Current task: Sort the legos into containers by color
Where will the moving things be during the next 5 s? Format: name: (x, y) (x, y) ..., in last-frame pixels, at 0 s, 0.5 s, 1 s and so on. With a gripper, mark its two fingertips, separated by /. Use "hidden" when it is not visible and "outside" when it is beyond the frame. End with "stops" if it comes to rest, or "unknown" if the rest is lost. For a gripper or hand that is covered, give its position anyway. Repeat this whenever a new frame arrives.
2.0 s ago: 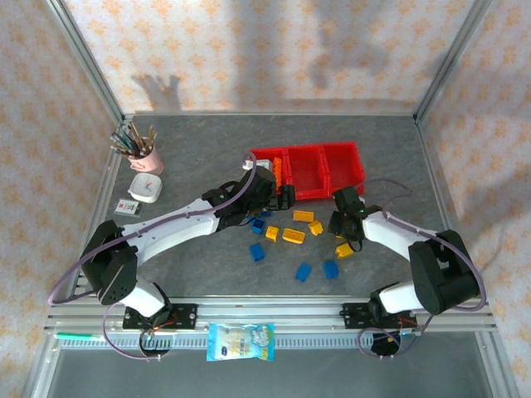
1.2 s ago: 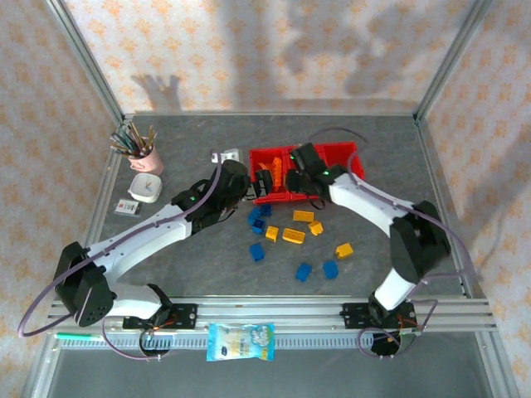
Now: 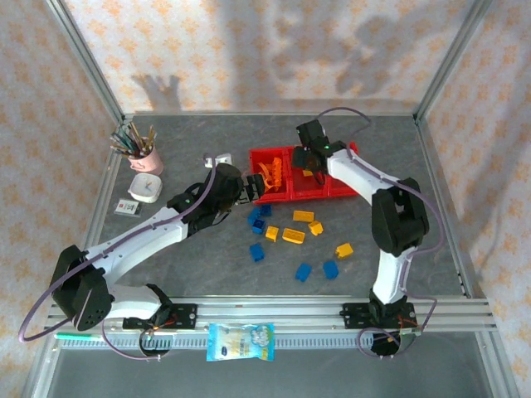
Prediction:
yellow sloped lego brick: (344, 250) (344, 250) (344, 250) (340, 252) (336, 251) (315, 206) (303, 178) (301, 181) stops
robot's left gripper: (229, 186)/(258, 180) (243, 197)/(271, 195) (248, 204)/(276, 203) (248, 203)/(276, 202) (246, 203)/(274, 202) (237, 198)/(266, 194) (223, 190)/(251, 183) (219, 190)/(247, 181) (220, 191)/(247, 183) (225, 202)/(252, 194) (228, 202)/(254, 194)
robot's right gripper: (299, 159)/(314, 161) (323, 200)/(346, 206) (339, 239)/(362, 253) (333, 240)/(348, 249) (335, 242)/(343, 246) (316, 198)/(324, 201) (299, 170)/(306, 171) (299, 160)/(314, 161) (299, 171)/(318, 172) (311, 217)/(332, 219) (308, 235)/(329, 237)

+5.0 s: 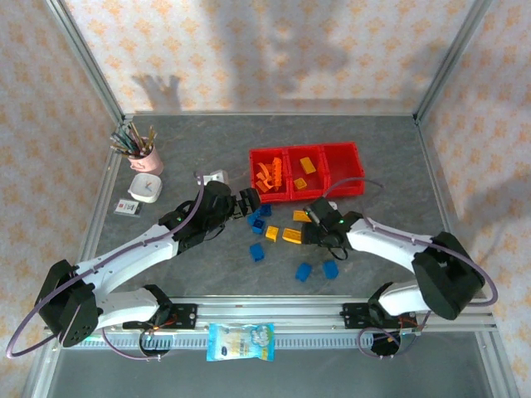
small yellow lego brick: hidden (315, 227) (318, 230) hidden (302, 173) stops
robot's left gripper: (228, 202)/(254, 194) (228, 203)/(254, 195) (228, 203)/(255, 195) (226, 195)/(253, 187) (217, 191)/(244, 182) (219, 189)/(247, 181) (223, 195)/(249, 187) (227, 201)/(253, 193) (227, 202)/(253, 194) (227, 202)/(253, 194) (232, 188)/(259, 181)
robot's right gripper: (308, 235)/(329, 237) (310, 224)/(327, 225) (314, 222)/(322, 222) (304, 182)/(312, 182) (298, 163)/(307, 163) (296, 154)/(312, 155) (306, 189)/(327, 191) (293, 214)/(319, 214) (294, 216)/(316, 215) (297, 214)/(313, 213) (304, 175)/(320, 177)

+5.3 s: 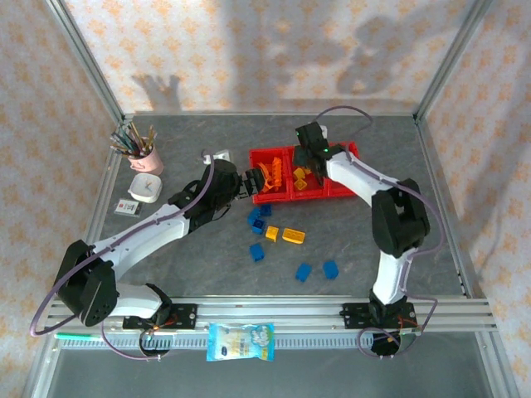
long yellow lego brick: (294, 235) (294, 235) (294, 235) (294, 235) hidden hidden hidden hidden hidden hidden (310, 182)
robot's left gripper: (231, 182)/(258, 174) (231, 177)/(258, 170) (227, 190)/(253, 182) (233, 209)/(258, 201) (228, 209)/(253, 200) (227, 209)/(253, 200) (228, 208)/(254, 199) (227, 192)/(254, 184) (227, 184)/(254, 176) (223, 198)/(249, 190) (216, 210)/(242, 202)
robot's right gripper: (301, 156)/(319, 158) (300, 155)/(321, 157) (302, 189)/(326, 190) (296, 233)/(320, 231) (287, 244)/(310, 239) (293, 232)/(311, 229) (298, 229)/(307, 228) (304, 170)/(312, 171) (302, 156)/(317, 158) (290, 185)/(309, 185) (272, 227)/(295, 225)

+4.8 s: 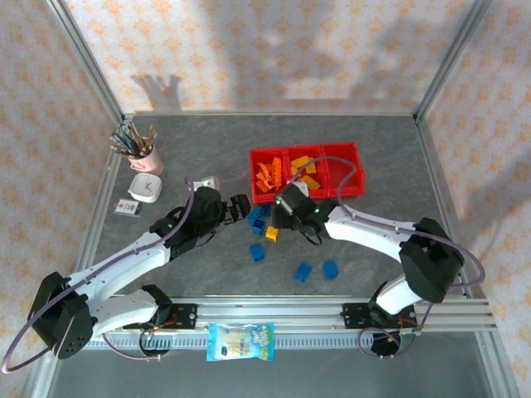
small yellow lego brick: (272, 234) hidden hidden hidden hidden hidden hidden hidden (304, 170) stops
robot's left gripper: (219, 208)/(245, 200) (215, 210)/(241, 201) (214, 210)/(240, 202) (214, 211)/(240, 202) (218, 207)/(244, 198) (228, 190)/(255, 182) (230, 182)/(257, 174) (224, 180)/(250, 172) (212, 201)/(238, 192) (205, 206)/(229, 195) (203, 206)/(228, 195)
robot's right gripper: (280, 216)/(302, 214) (265, 233)/(288, 232) (269, 230)/(291, 230) (276, 228)/(289, 227) (283, 218)/(291, 218) (302, 171)/(311, 172) (301, 158)/(315, 160) (291, 166)/(308, 167) (269, 214)/(289, 209) (256, 230)/(278, 223) (257, 220)/(271, 217)

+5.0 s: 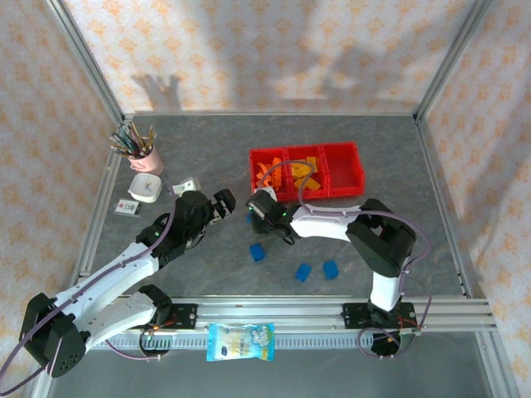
robot's left gripper: (203, 206)/(228, 195) (204, 207)/(228, 195) (212, 207)/(237, 196) (237, 195)/(262, 188) (248, 188)/(274, 181) (243, 184)/(270, 178) (220, 196)/(247, 188) (200, 210)/(226, 199) (194, 215)/(220, 203) (194, 216)/(220, 203) (202, 208)/(228, 196)
robot's right gripper: (258, 220)/(271, 217) (262, 221)/(270, 219) (299, 192)/(308, 192) (342, 158)/(350, 162) (339, 149)/(351, 153) (327, 148)/(342, 152) (283, 190)/(301, 189) (247, 241)/(266, 231) (252, 251)/(267, 243) (256, 248)/(263, 244) (269, 215)/(277, 213)

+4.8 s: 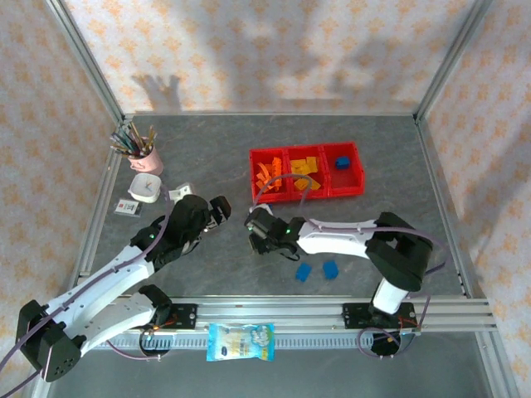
robot's left gripper: (196, 215)/(222, 202) (217, 196)/(243, 186) (235, 186)/(262, 178) (236, 185)/(262, 177) (228, 184)/(255, 177) (211, 202)/(237, 193) (196, 208)/(222, 197) (193, 209)/(219, 197) (191, 212)/(217, 200) (193, 213)/(220, 201) (211, 204)/(237, 193)
robot's right gripper: (257, 240)/(265, 236) (307, 181)/(316, 182) (332, 161)/(340, 163) (333, 154)/(345, 158) (313, 158)/(329, 161) (261, 204)/(282, 203) (236, 207)/(258, 207) (244, 209)/(261, 210) (250, 212)/(260, 213) (261, 217)/(267, 218) (311, 180)/(316, 182)

